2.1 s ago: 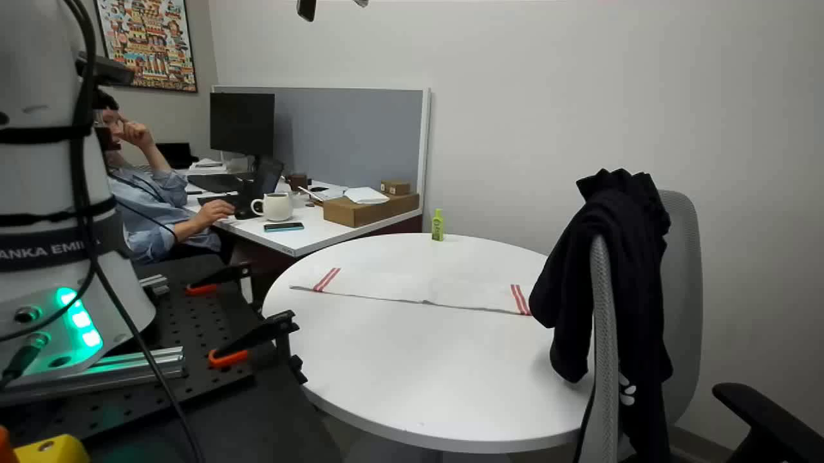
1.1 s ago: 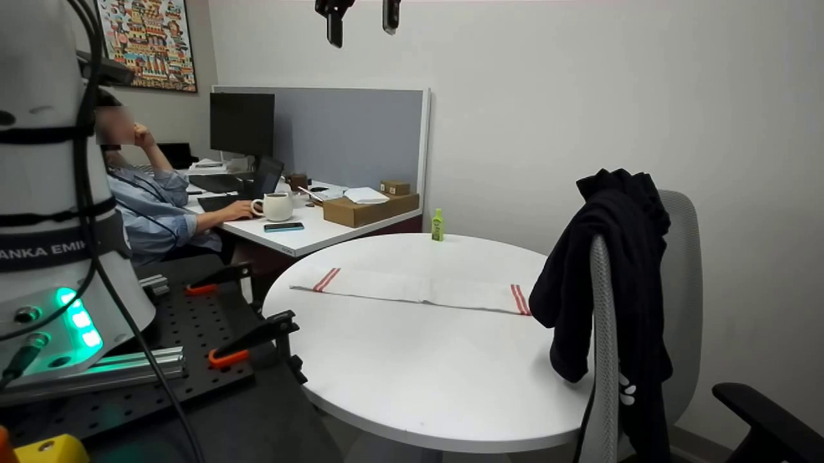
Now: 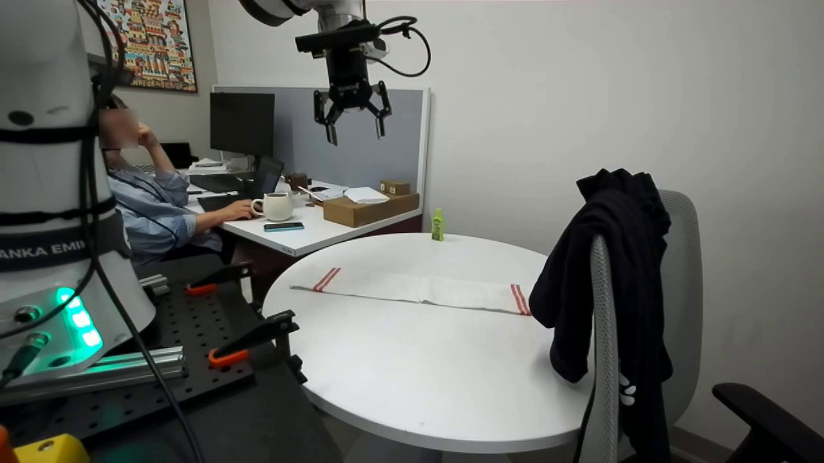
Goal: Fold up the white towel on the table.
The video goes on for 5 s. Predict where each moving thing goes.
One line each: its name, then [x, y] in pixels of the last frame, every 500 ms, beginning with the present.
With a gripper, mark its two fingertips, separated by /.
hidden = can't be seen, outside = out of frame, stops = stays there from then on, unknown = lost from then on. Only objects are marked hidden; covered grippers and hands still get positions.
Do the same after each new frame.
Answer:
gripper: [381, 139]/[339, 146] [360, 149]/[320, 155] [342, 155]/[302, 159] [332, 158]/[292, 160] [332, 158]/[292, 160] [326, 174]/[288, 176] [340, 196]/[305, 198] [344, 219]/[312, 219] [335, 242]/[303, 240] [324, 250]/[292, 248] [323, 258]/[291, 257]

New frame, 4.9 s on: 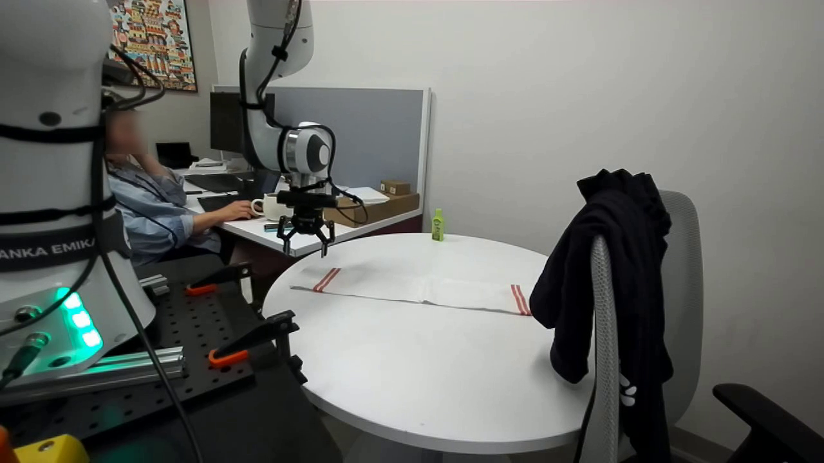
white towel with red stripes: [424, 289] [424, 289] [424, 289] [424, 289] [422, 289] [421, 287] [420, 285] [417, 280] [400, 268] [373, 241] [381, 227]
gripper: [323, 256]/[290, 254] [326, 263]/[294, 263] [327, 267]/[296, 267] [329, 273]/[297, 274] [326, 276]/[301, 277] [319, 277]/[312, 277] [320, 267]/[316, 268] [333, 228]/[330, 228] [332, 198]/[329, 199] [336, 151]/[332, 152] [371, 121]/[367, 123]

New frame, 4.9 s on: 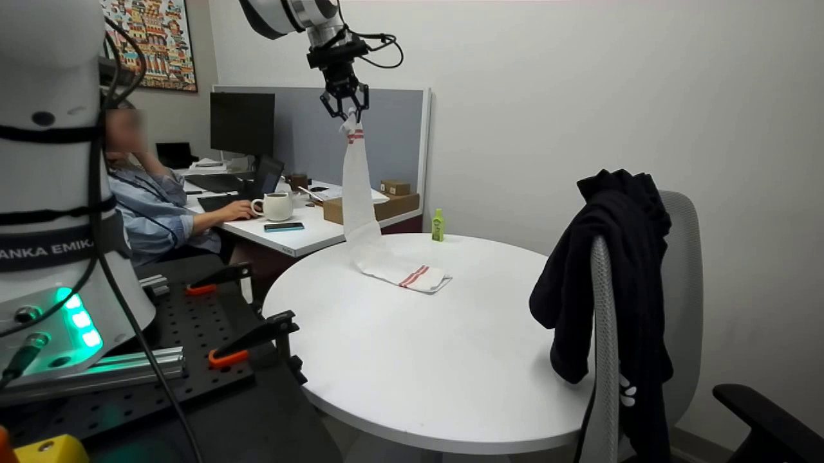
white towel with red stripes: [376, 229] [395, 224] [408, 223] [417, 224] [425, 232] [434, 240] [440, 243] [444, 239] [448, 243] [454, 247] [456, 253]
gripper: [359, 126]/[355, 127] [402, 117]/[397, 118] [422, 118]/[418, 120] [441, 124]/[437, 126] [460, 112]/[456, 113] [465, 128]/[460, 129] [465, 146]/[461, 148] [471, 131]/[467, 133] [479, 144]/[476, 146] [481, 167]/[478, 168] [477, 185]/[474, 187]

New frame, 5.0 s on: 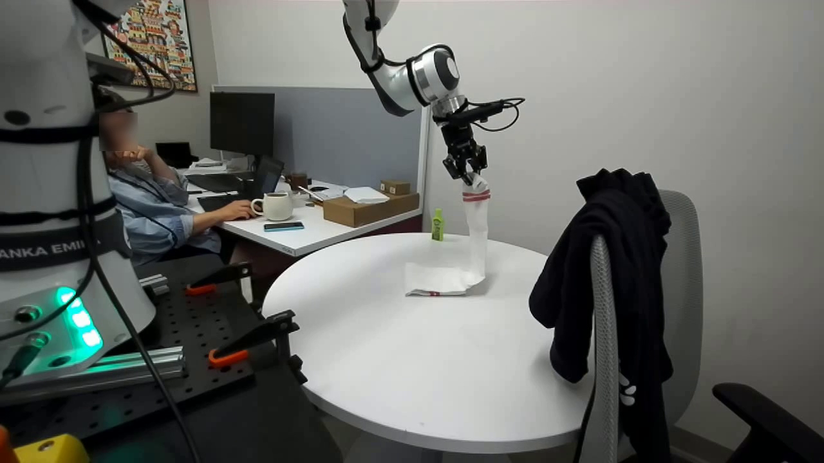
white towel with red stripes: [456, 253] [451, 257] [443, 258] [439, 257] [431, 248] [426, 252] [422, 255] [424, 256] [426, 258] [430, 261] [436, 267]
gripper: [477, 185]/[474, 187] [462, 193]/[459, 194] [447, 192]/[443, 193] [437, 186]/[433, 186] [425, 173]/[422, 174] [420, 195]/[417, 195] [411, 208]/[408, 208] [409, 215]/[405, 215] [420, 229]/[417, 229] [438, 224]/[435, 224] [446, 240]/[443, 240]

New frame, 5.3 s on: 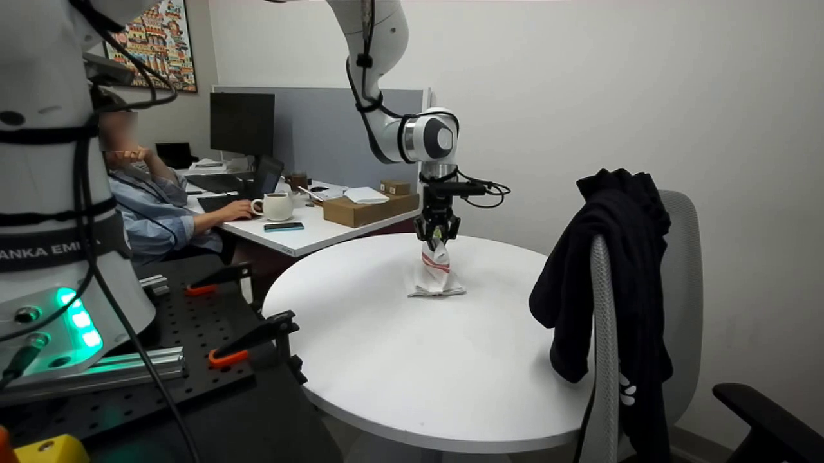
gripper: [439, 253]/[435, 254] [443, 249]/[439, 249] [458, 245]/[455, 246] [457, 257]/[453, 258] [470, 257]/[466, 258] [460, 261]/[457, 261] [435, 267]/[431, 267] [427, 273]/[407, 273] [435, 255]/[402, 255] [432, 230]/[397, 225] [430, 202]/[396, 197]

